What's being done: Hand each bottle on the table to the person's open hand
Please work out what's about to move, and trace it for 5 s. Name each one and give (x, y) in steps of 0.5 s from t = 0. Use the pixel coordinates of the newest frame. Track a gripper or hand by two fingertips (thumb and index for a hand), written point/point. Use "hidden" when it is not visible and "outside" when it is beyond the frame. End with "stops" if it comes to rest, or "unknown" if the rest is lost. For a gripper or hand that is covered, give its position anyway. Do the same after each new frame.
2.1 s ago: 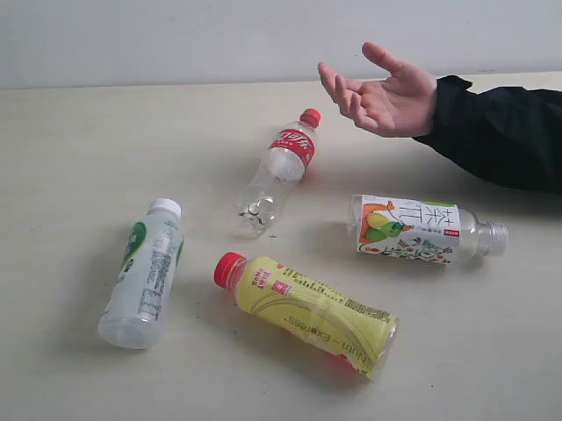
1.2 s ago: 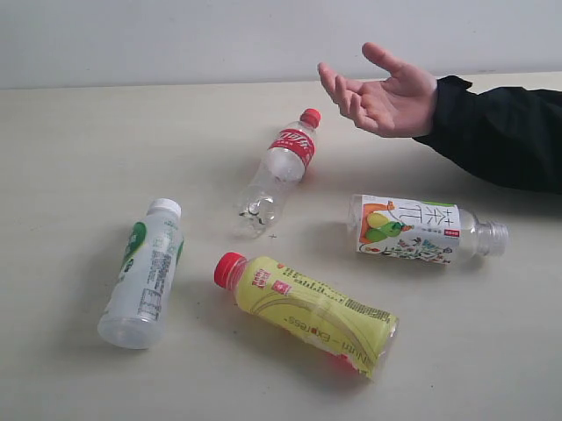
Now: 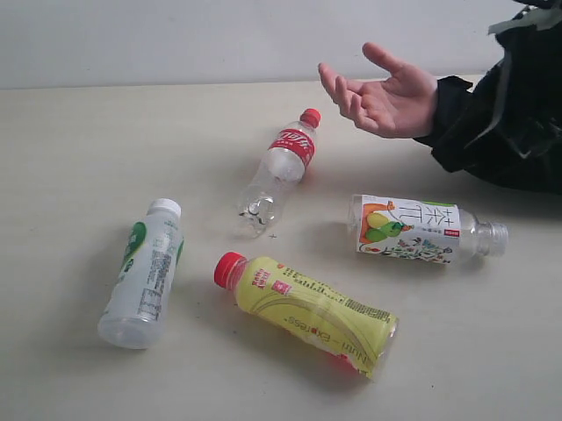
person's hand: (366, 46)/(321, 66) (366, 47)/(321, 67) (368, 45)/(321, 65) (369, 44)/(323, 62) (370, 43)/(324, 61) (369, 45)/(323, 64) (368, 46)/(324, 70) (368, 47)/(326, 76) stops
robot's right gripper: (442, 158)/(447, 153) (406, 205)/(409, 199) (395, 226)/(400, 214) (319, 303)/(337, 245) (291, 303)/(322, 243) (283, 333)/(315, 270) (301, 325)/(325, 261) (298, 337)/(320, 274) (295, 348)/(318, 287) (298, 345)/(318, 293) (307, 353)/(326, 301)

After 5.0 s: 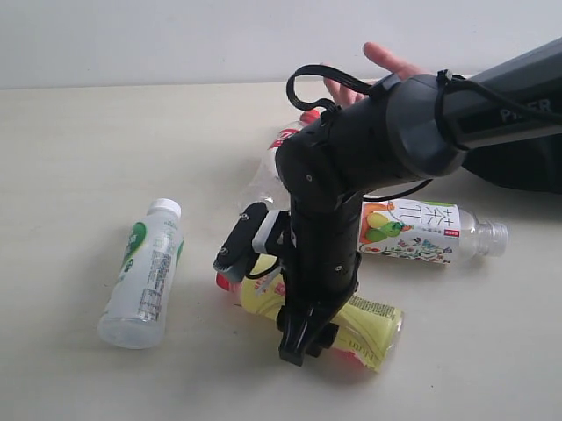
yellow bottle with red cap: (313, 312) (295, 281) (376, 200) (458, 92) (445, 74) (408, 81) (397, 93) (398, 101) (399, 103) (402, 89) (557, 68)
person's hand: (367, 46)/(325, 76) (367, 46)/(324, 74) (368, 46)/(323, 71) (369, 44)/(322, 68) (380, 45)/(328, 61) (393, 45)/(336, 53) (394, 52)/(329, 61) (396, 54)/(329, 65) (399, 44)/(337, 57) (398, 19)/(346, 47) outside
robot's right gripper: (308, 354)/(327, 301) (277, 325)/(307, 274) (331, 245)/(374, 202) (412, 99)/(472, 82) (397, 120)/(452, 112) (360, 101)/(409, 96) (354, 114)/(402, 109) (355, 115)/(403, 110) (355, 112)/(410, 106) (398, 62)/(419, 60) (456, 60)/(456, 60)

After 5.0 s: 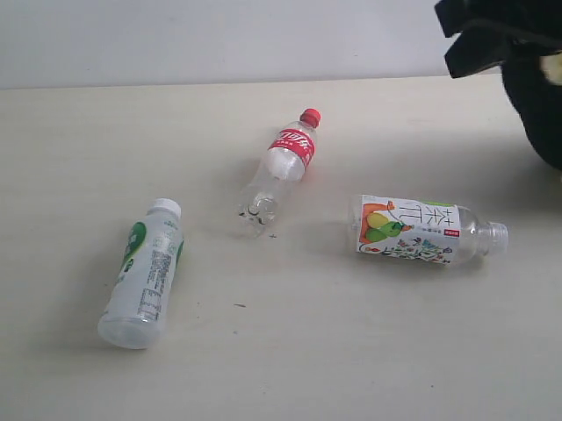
person's hand: outside outside outside outside outside (463, 14)/(392, 32) (380, 55)/(304, 102) (374, 64)/(302, 110) stops
robot's right gripper: (456, 60)/(456, 60) (507, 158)/(507, 158) (531, 214)/(532, 214) outside outside outside outside outside outside outside (465, 188)/(466, 157)

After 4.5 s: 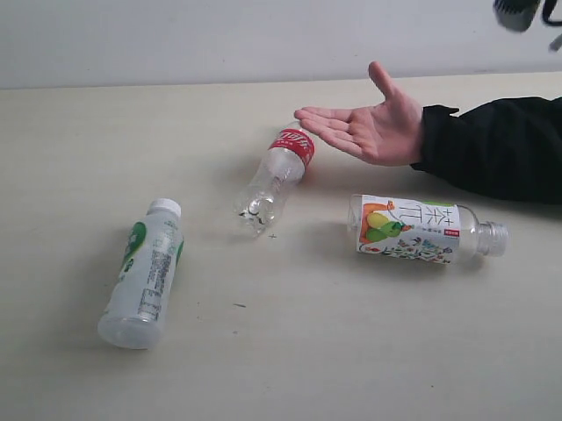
clear tea bottle with fruit label: (423, 231) (423, 231) (423, 231) (423, 231) (423, 231) (426, 233) (439, 209) (461, 140) (400, 98) (390, 111) (385, 124)
person's hand: (373, 65)/(303, 109) (374, 65)/(303, 109) (374, 65)/(303, 109) (374, 65)/(303, 109) (374, 65)/(303, 108) (374, 64)/(303, 107) (374, 65)/(304, 107) (372, 67)/(305, 108) (372, 68)/(305, 109) (376, 73)/(305, 109) (383, 82)/(311, 109)
robot's right gripper: outside (465, 188)/(466, 157) (421, 223)/(416, 164) (411, 241)/(406, 185) (401, 253)/(397, 200) (397, 260)/(397, 218) (410, 259)/(416, 218) (405, 141)/(456, 118) (350, 97)/(400, 84) (350, 112)/(393, 104) (348, 125)/(389, 117)

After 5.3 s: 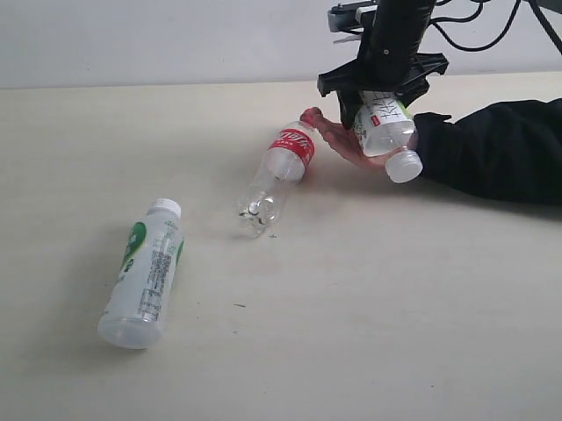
clear tea bottle with fruit label: (384, 124) (377, 123) (372, 120) hidden hidden hidden hidden hidden hidden hidden hidden
robot's right gripper: (346, 126)/(391, 117) (340, 127)/(394, 117) (343, 80)/(402, 71) (413, 11)/(414, 11) (495, 113)/(496, 113) (529, 216)/(530, 216) (535, 211)/(536, 211) outside outside outside outside

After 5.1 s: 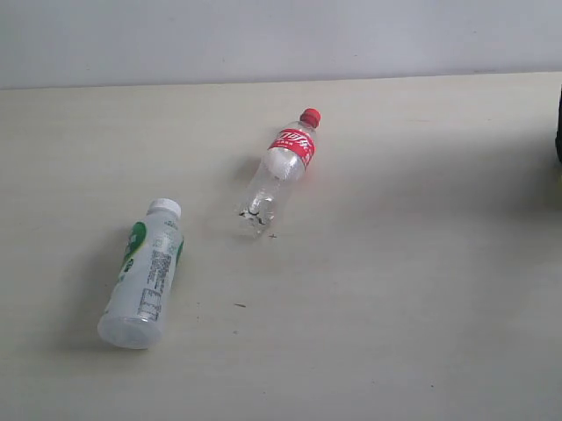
person's hand: outside outside (419, 15)/(354, 22) (350, 70)/(295, 105) (357, 60)/(301, 95) (360, 76)/(299, 113) (358, 77)/(298, 115) (359, 78)/(298, 113) (360, 78)/(300, 111) (361, 78)/(299, 109) (360, 81)/(295, 110)
robot's left gripper: outside outside outside outside outside outside (24, 55)/(56, 68) (193, 118)/(247, 149) (242, 131)/(294, 162) (251, 163)/(299, 191) (253, 178)/(301, 205)

